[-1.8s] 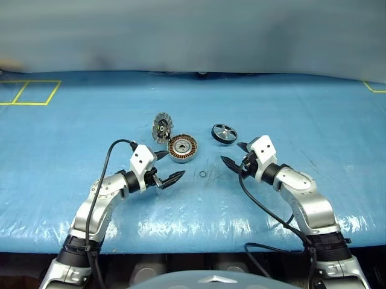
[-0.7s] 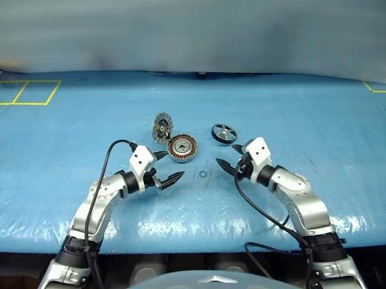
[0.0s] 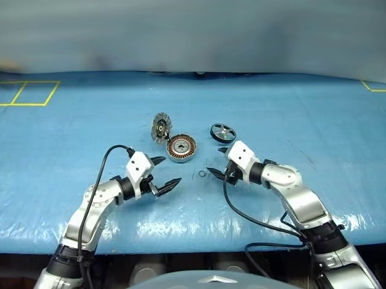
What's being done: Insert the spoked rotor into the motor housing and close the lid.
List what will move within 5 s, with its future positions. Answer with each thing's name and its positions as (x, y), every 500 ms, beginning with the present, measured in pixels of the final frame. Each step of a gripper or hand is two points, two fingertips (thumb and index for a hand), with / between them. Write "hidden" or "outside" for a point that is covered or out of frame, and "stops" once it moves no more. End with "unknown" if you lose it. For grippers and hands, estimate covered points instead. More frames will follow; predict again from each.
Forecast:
motor housing with copper coils: (182, 148) (182, 148) (182, 148) (179, 156) (177, 165) (175, 173) (170, 176) (160, 172) (146, 161) (125, 155) (119, 154)
round metal motor lid: (162, 128) (162, 128) (162, 128) (164, 132) (167, 138) (171, 141) (165, 145) (153, 141) (137, 131) (124, 125) (122, 123)
left gripper: (166, 158)/(182, 178) (164, 159)/(180, 178) (162, 164)/(179, 183) (158, 166)/(175, 185) (153, 168)/(170, 186) (151, 172)/(168, 190) (153, 172)/(172, 194) (152, 173)/(171, 195) (150, 175)/(167, 196) (146, 177)/(162, 197) (134, 162)/(146, 185)
right gripper: (218, 149)/(206, 167) (189, 137)/(194, 161) (184, 137)/(190, 160) (180, 145)/(184, 169) (177, 154)/(178, 180) (175, 163)/(170, 187) (169, 168)/(163, 190) (178, 168)/(171, 187) (198, 165)/(188, 180) (202, 163)/(192, 178) (193, 171)/(187, 190)
human hand: outside outside outside outside outside outside outside outside outside (193, 136)/(190, 129) (311, 183)/(307, 175)

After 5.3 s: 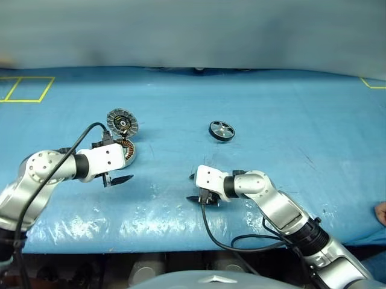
motor housing with copper coils: (119, 154) (119, 154) (119, 154) (119, 154) (119, 154) (116, 156) (123, 162) (145, 175) (166, 171) (165, 176) (165, 176)
round metal motor lid: (122, 122) (122, 122) (122, 122) (122, 122) (122, 122) (118, 124) (123, 130) (144, 141) (171, 139) (176, 147) (180, 150)
left gripper: (125, 151)/(134, 175) (112, 150)/(111, 178) (111, 150)/(109, 177) (112, 148)/(111, 176) (114, 144)/(112, 172) (117, 146)/(113, 172) (126, 152)/(121, 176) (147, 164)/(142, 190) (170, 161)/(162, 186) (163, 165)/(159, 193) (147, 160)/(150, 179)
right gripper: (189, 177)/(186, 198) (194, 173)/(190, 192) (196, 171)/(191, 190) (197, 171)/(192, 191) (197, 171)/(192, 191) (197, 171)/(191, 191) (198, 170)/(192, 189) (201, 169)/(194, 185) (205, 169)/(197, 185) (202, 169)/(193, 186) (203, 164)/(191, 178)

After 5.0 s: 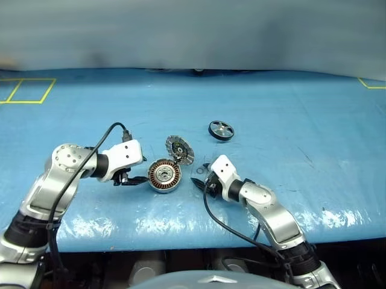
small dark washer ring: (200, 171) (200, 171) (193, 172) (181, 173) (170, 175) (167, 174) stops
left gripper: (147, 160)/(150, 179) (136, 176)/(145, 194) (134, 183)/(145, 200) (135, 184)/(147, 200) (136, 185)/(150, 200) (135, 183)/(149, 198) (135, 181)/(149, 196) stops
right gripper: (203, 164)/(191, 178) (204, 166)/(195, 175) (196, 168)/(190, 175) (184, 170)/(179, 177) (172, 171)/(168, 179) (169, 169)/(164, 177) (166, 169)/(162, 176) (165, 169)/(161, 176) (165, 169)/(161, 177) (165, 169)/(160, 177) (163, 172)/(160, 175)

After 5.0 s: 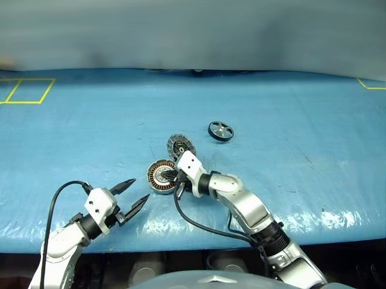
spoked rotor with black rim: (221, 131) (221, 131) (221, 131) (221, 131) (221, 131) (221, 131) (220, 134) (219, 136) (221, 136) (223, 136) (211, 148)
left gripper: (136, 179)/(150, 194) (133, 183)/(147, 197) (132, 184)/(146, 198) (131, 185)/(145, 199) (133, 184)/(147, 197) (135, 183)/(149, 197) (133, 187)/(147, 200) stops
right gripper: (163, 172)/(160, 175) (162, 172)/(160, 175) (162, 171)/(159, 174) (176, 163)/(173, 167) (215, 143)/(208, 151) (237, 116)/(230, 122) (226, 128)/(222, 132) (223, 135)/(220, 138) (227, 137)/(224, 140) (230, 140)/(227, 143) (217, 153)/(214, 156)

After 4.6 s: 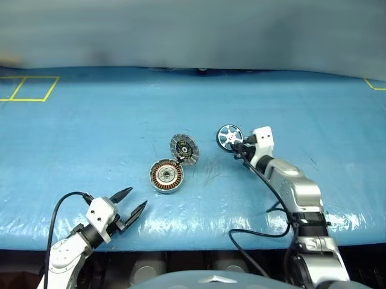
round metal motor lid: (182, 149) (182, 149) (182, 149) (182, 149) (182, 149) (182, 149) (182, 149) (182, 149) (182, 149) (181, 150) (173, 160)
spoked rotor with black rim: (230, 138) (207, 151) (183, 163) (169, 171) (167, 172) (166, 173) stops
right gripper: (235, 143)/(232, 146) (213, 155)/(210, 158) (191, 167)/(188, 171) (177, 175)/(175, 178) (177, 175)/(175, 178) (177, 175)/(175, 177) (172, 172)/(170, 174) (166, 171)/(164, 173) (185, 176)/(183, 179) (202, 164)/(200, 167) (178, 161)/(176, 164)

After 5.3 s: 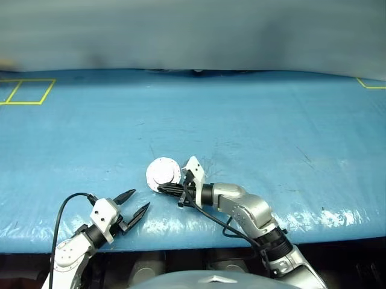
right gripper: (159, 186)/(157, 188) (163, 170)/(162, 173) (167, 160)/(155, 177) (163, 159)/(151, 180) (163, 159)/(152, 177) (162, 158)/(151, 177) (160, 159)/(149, 177) (160, 159)/(148, 176) stops

